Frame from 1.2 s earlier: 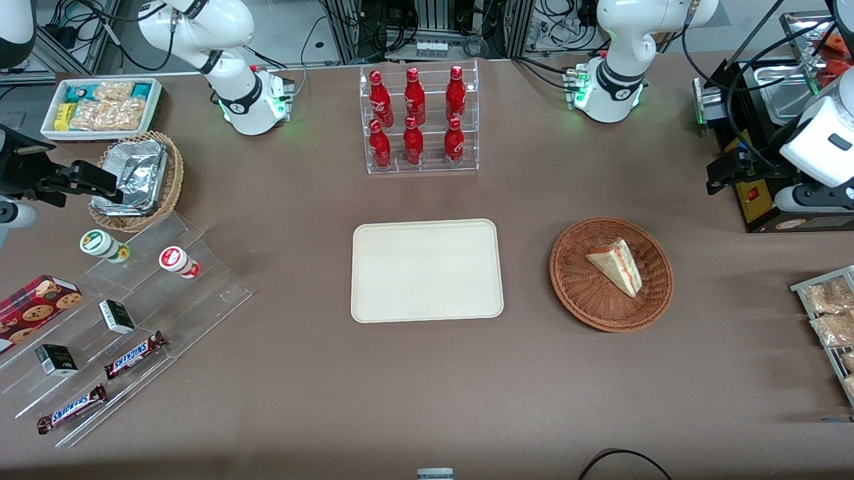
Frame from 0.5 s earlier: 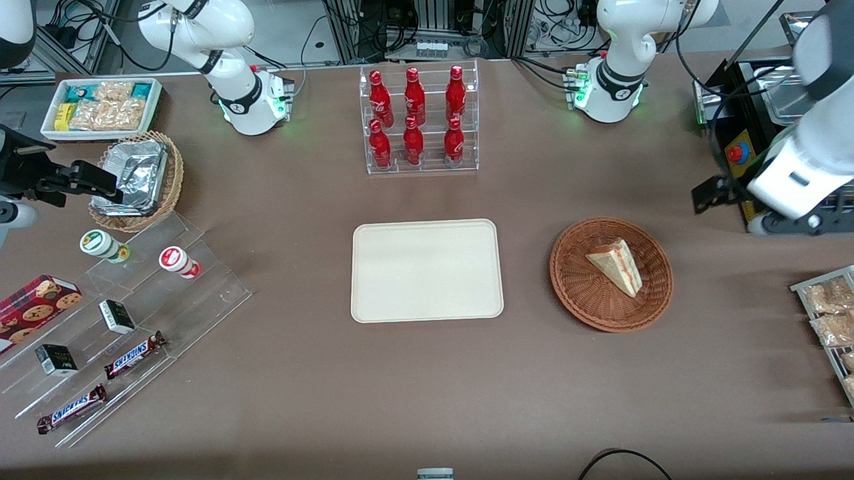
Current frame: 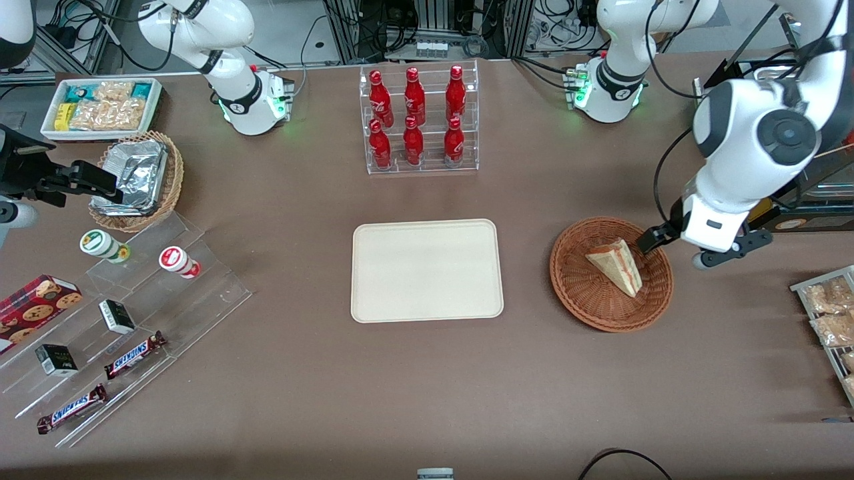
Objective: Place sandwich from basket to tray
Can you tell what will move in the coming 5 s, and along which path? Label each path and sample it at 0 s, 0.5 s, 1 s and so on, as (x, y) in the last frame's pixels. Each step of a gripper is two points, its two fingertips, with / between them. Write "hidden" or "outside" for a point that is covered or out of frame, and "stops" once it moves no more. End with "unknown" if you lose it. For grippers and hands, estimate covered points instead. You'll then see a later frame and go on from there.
triangular sandwich: (615, 265) (615, 265) (615, 265) (615, 265) (602, 269) (540, 276) (463, 272) (431, 271) (426, 266) stops
gripper: (645, 250)/(684, 235) (617, 268)/(646, 247) (605, 267)/(632, 248) (610, 263)/(623, 254) (613, 252)/(619, 249) (532, 258)/(539, 257) (452, 251)/(458, 251) (430, 256)/(436, 256) (421, 252)/(433, 253) (413, 253)/(449, 254) (458, 265)/(500, 258)

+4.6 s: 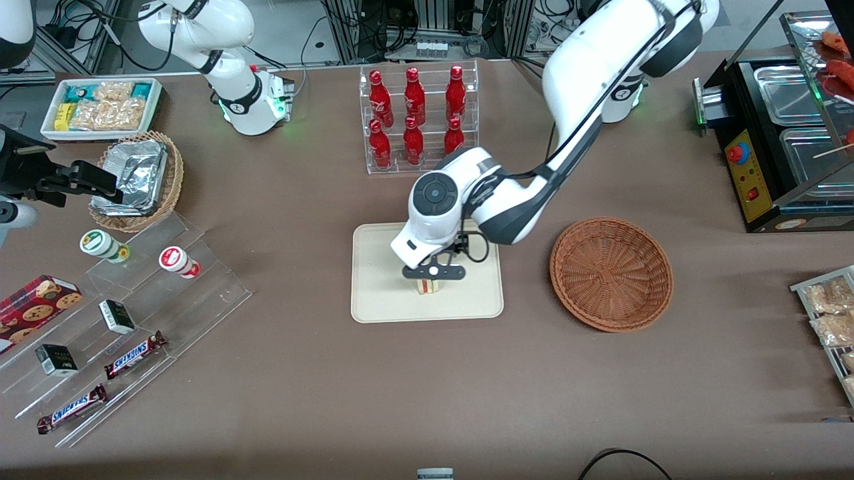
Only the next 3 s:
gripper: (416, 253)/(453, 254) (469, 267)/(512, 259) (581, 248)/(630, 238) (647, 216)/(700, 211) (687, 203)/(740, 198) (715, 204)/(770, 203) unknown

